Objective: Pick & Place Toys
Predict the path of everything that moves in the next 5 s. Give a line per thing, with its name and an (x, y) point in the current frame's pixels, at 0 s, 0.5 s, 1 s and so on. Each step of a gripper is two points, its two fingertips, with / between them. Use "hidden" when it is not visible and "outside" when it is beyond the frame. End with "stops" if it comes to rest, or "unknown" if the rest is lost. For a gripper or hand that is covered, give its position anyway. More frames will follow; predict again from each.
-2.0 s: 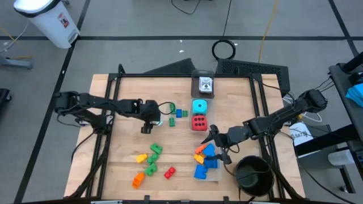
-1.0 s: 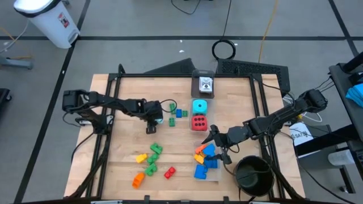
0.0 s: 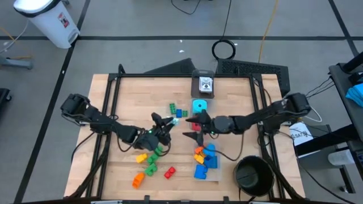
light blue brick: (174, 121) (174, 121) (174, 122) (178, 126) (195, 147) (212, 167) (212, 172) stops
robot's left gripper: (174, 118)/(175, 122) (174, 118)/(176, 122) (175, 118)/(176, 123) (173, 115)/(178, 126) (175, 113)/(181, 127) (179, 115)/(184, 129) (178, 114)/(184, 128) (171, 103)/(180, 111) (177, 102)/(185, 112) stops
robot's right gripper: (183, 132)/(186, 121) (173, 124)/(176, 114) (172, 122)/(173, 118) (176, 123)/(176, 122) (196, 151)/(196, 150) (213, 169)/(212, 168) (212, 173)/(209, 169) (205, 168)/(201, 161) (203, 165)/(200, 158) stops

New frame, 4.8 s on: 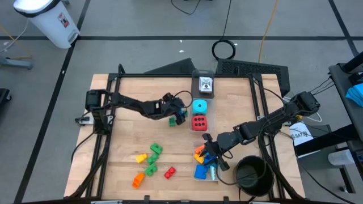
long green brick: hidden hidden hidden hidden hidden (165, 106) (167, 108) (174, 117) (179, 131) (178, 134) (178, 137)
small square green brick: (185, 113) hidden hidden (161, 122) (161, 122) (161, 122) (161, 122) hidden hidden hidden hidden
robot's left gripper: (180, 100)/(187, 112) (179, 102)/(185, 113) (166, 104)/(172, 115) (157, 99)/(165, 109) (156, 102)/(164, 111) (156, 105)/(161, 112) (158, 108)/(160, 112) (175, 116)/(176, 121) (180, 130)/(180, 136) (180, 131)/(180, 138) (180, 135)/(179, 141)
robot's right gripper: (203, 165)/(199, 158) (203, 165)/(200, 158) (203, 165)/(200, 158) (203, 165)/(200, 158) (204, 165)/(200, 158) (204, 165)/(200, 158) (204, 165)/(200, 158) (204, 164)/(201, 157) (190, 145)/(190, 137) (180, 134)/(182, 119) (181, 145)/(179, 133)

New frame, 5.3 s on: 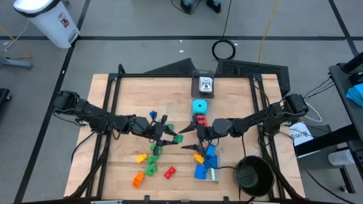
long green brick: (178, 138) (179, 134) (179, 134) (187, 141) (204, 159) (201, 162) stops
robot's left gripper: (180, 136)/(178, 143) (180, 132)/(179, 138) (180, 132)/(180, 138) (179, 129)/(179, 142) (179, 129)/(179, 142) (178, 124)/(179, 135) (148, 107)/(155, 115) (149, 109)/(155, 116) (152, 111)/(156, 117) (154, 112)/(154, 113) (160, 114)/(160, 114)
robot's right gripper: (181, 147)/(179, 134) (177, 142)/(178, 129) (177, 137)/(177, 131) (185, 142)/(184, 137) (204, 166)/(202, 162) (205, 169)/(201, 158) stops

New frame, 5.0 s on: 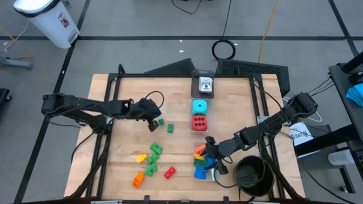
small blue brick: (158, 113) (170, 132) (172, 137) (174, 141) (175, 146) (195, 160) (206, 168) (208, 172) stops
robot's left gripper: (160, 114)/(160, 114) (169, 135)/(169, 135) (173, 146)/(173, 146) (173, 146)/(173, 146) (173, 146)/(173, 146) (173, 139)/(173, 143) (173, 134)/(174, 141) (166, 122)/(169, 130) (158, 116)/(162, 126) (158, 117)/(161, 126) (162, 120)/(162, 127)
robot's right gripper: (204, 169)/(200, 157) (196, 157)/(194, 145) (183, 147)/(182, 133) (172, 147)/(170, 135) (172, 146)/(172, 143) (191, 157)/(190, 154) (211, 171)/(208, 166) (210, 174)/(205, 165) (208, 171)/(203, 163) stops

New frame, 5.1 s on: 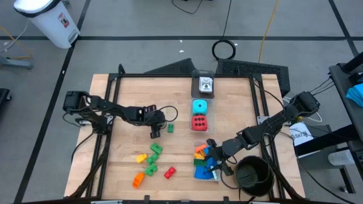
small square green brick: hidden (164, 130) (177, 136) (181, 137) (181, 137) (183, 137) (195, 147) (202, 153) stops
robot's left gripper: (162, 121)/(162, 126) (163, 123)/(164, 128) (178, 133)/(178, 139) (182, 134)/(182, 140) (182, 135)/(182, 141) (182, 133)/(182, 142) (182, 133)/(182, 143) (182, 133)/(181, 143) (178, 125)/(181, 134) (168, 124)/(175, 130) (167, 128)/(172, 135)
robot's right gripper: (208, 171)/(203, 163) (207, 170)/(202, 162) (194, 148)/(194, 138) (183, 142)/(184, 129) (181, 141)/(181, 133) (181, 139)/(181, 134) (196, 150)/(195, 146) (201, 157)/(200, 151) (201, 157)/(199, 150) stops

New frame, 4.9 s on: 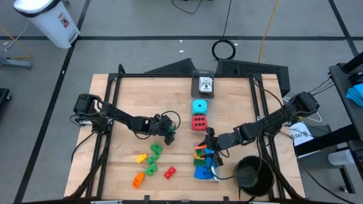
medium green brick: (171, 128) (171, 128) (171, 128) (173, 129) (174, 131) (177, 142) (180, 144) (180, 144) (189, 148) (205, 158) (209, 163)
robot's left gripper: (168, 127)/(173, 134) (165, 129)/(169, 135) (169, 127)/(175, 134) (168, 127)/(173, 134) (169, 129)/(171, 133) (179, 142)/(178, 147) (180, 143)/(180, 149) (180, 142)/(180, 149) (180, 138)/(180, 150) stops
robot's right gripper: (200, 156)/(198, 147) (200, 156)/(198, 147) (200, 156)/(198, 147) (200, 156)/(198, 147) (200, 156)/(198, 147) (192, 148)/(192, 137) (182, 152)/(180, 140) (180, 146)/(179, 140) (184, 147)/(183, 142) (211, 165)/(208, 159) (214, 172)/(208, 161)

